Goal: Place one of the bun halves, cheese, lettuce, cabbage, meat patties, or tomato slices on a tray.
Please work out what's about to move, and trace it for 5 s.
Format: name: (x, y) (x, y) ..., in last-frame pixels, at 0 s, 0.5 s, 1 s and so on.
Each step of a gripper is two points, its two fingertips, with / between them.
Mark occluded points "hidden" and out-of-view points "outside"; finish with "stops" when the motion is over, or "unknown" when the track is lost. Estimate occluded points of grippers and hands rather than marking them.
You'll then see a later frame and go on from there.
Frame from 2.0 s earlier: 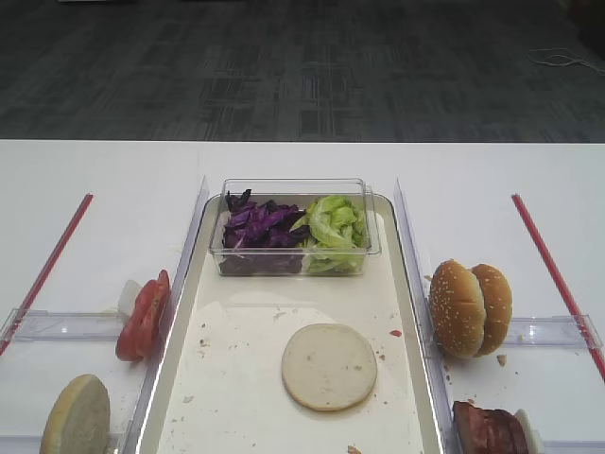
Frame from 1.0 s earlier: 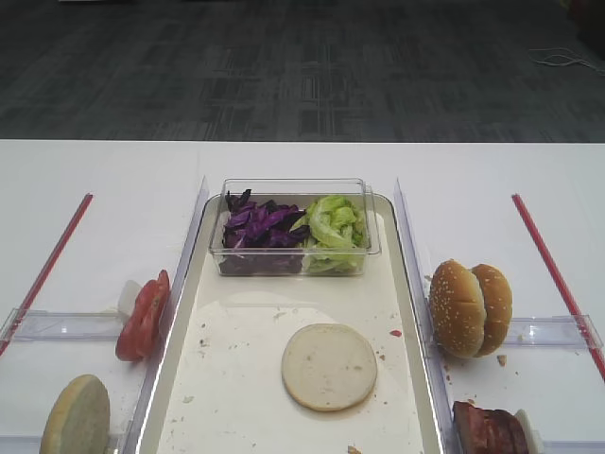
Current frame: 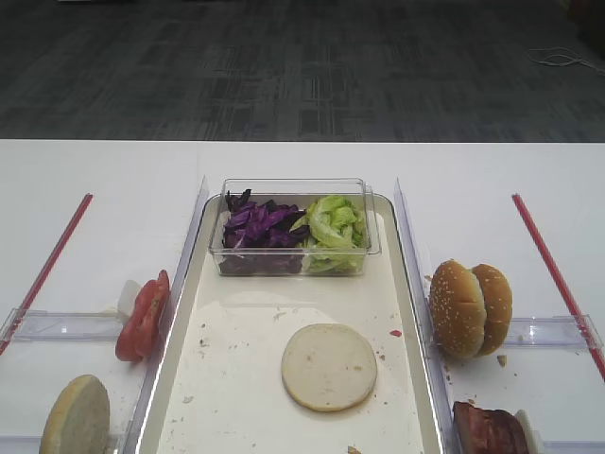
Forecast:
robot's right gripper: outside (569, 32)/outside (550, 19)/outside (549, 18)/outside (532, 61)/(602, 77) (412, 98)/(480, 103) (320, 154)/(382, 158) (310, 197)/(369, 199) (294, 214)/(347, 215) (290, 203)/(339, 205) (291, 213)/(338, 215)

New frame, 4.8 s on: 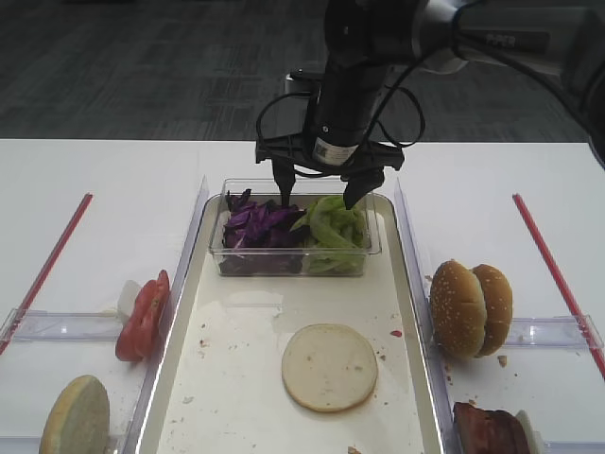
green lettuce leaf: (333, 222) (332, 224) (331, 226) (333, 227) (333, 223) (334, 215) (335, 207) (335, 238) (334, 289) (332, 334) (330, 345)
robot's right gripper: (290, 202)/(339, 205) (294, 229)/(334, 231) (306, 240)/(336, 241) (317, 244)/(333, 243) (317, 229)/(328, 229) (314, 206)/(325, 206) (306, 195)/(317, 195) (304, 238)/(317, 237) (297, 313)/(311, 310) (302, 346)/(316, 342) (304, 359)/(317, 356)

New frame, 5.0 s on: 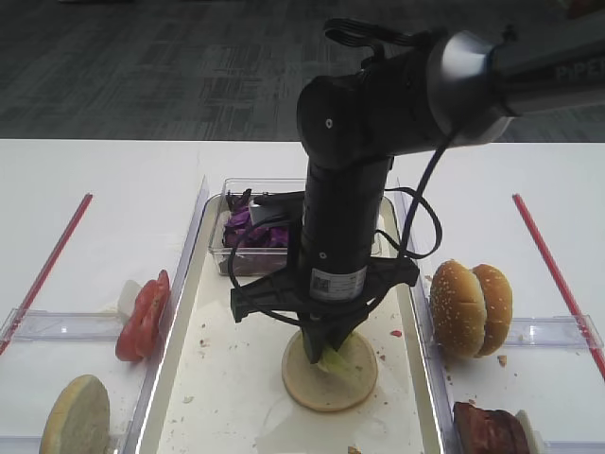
robot's right gripper: (304, 359)/(317, 356) (291, 369)/(344, 356) (289, 364)/(351, 348) (264, 276)/(325, 261) (263, 174)/(323, 169) (295, 136)/(353, 134) (381, 108)/(437, 110) (468, 91)/(522, 95) (518, 85)/(571, 91) (531, 93)/(584, 97) (595, 104)/outside

